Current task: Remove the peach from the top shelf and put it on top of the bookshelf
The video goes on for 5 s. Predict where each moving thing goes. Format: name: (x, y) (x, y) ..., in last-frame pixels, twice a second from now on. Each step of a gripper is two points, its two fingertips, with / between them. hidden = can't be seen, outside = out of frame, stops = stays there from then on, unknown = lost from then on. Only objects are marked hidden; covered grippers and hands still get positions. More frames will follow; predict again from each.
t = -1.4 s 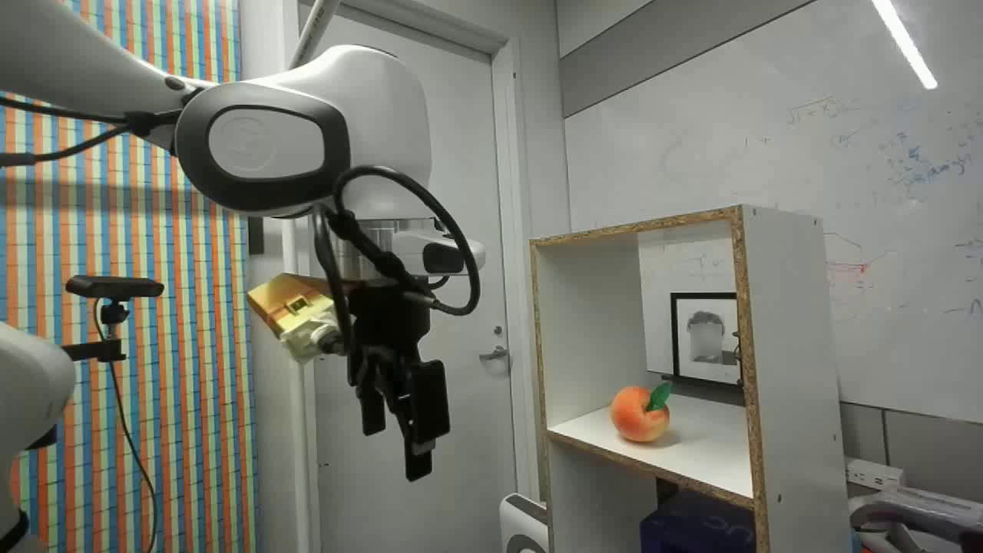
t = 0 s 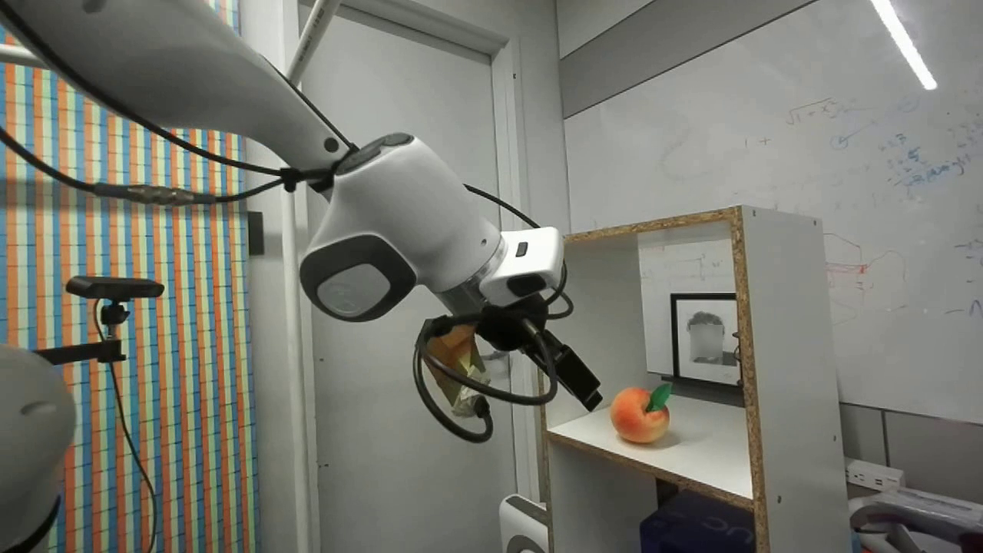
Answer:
orange peach with green leaf: (639, 415) (639, 415) (642, 415) hidden hidden hidden hidden (605, 427) (601, 342) (605, 251) (619, 177)
gripper: (593, 400)/(551, 367) (603, 423)/(564, 386) (651, 448)/(606, 408) (685, 445)/(637, 411) (706, 423)/(656, 395) (708, 417)/(664, 393) (695, 431)/(649, 405) (641, 457)/(594, 427) (631, 388)/(581, 369) (609, 236)/(560, 235) (642, 177)/(600, 172)

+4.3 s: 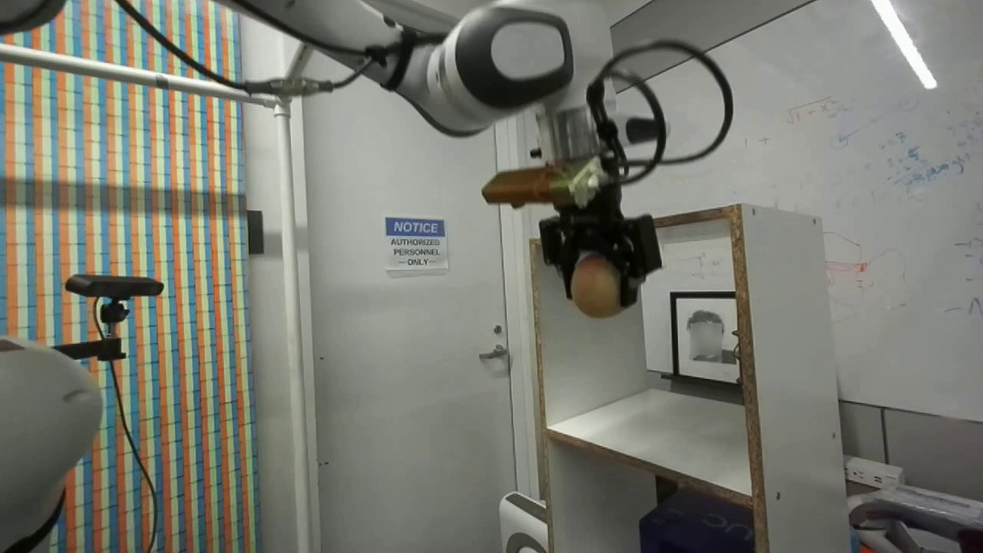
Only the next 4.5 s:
orange peach with green leaf: (599, 286) (612, 212) (626, 186) (618, 206) (607, 208) stops
gripper: (631, 311)/(579, 302) (612, 176)/(568, 176) (655, 217)/(617, 206) (651, 224)/(609, 211) (629, 212)/(587, 199) (619, 211)/(577, 198) (616, 221)/(575, 206) (637, 216)/(594, 202) (642, 219)/(599, 205) (598, 231)/(559, 214)

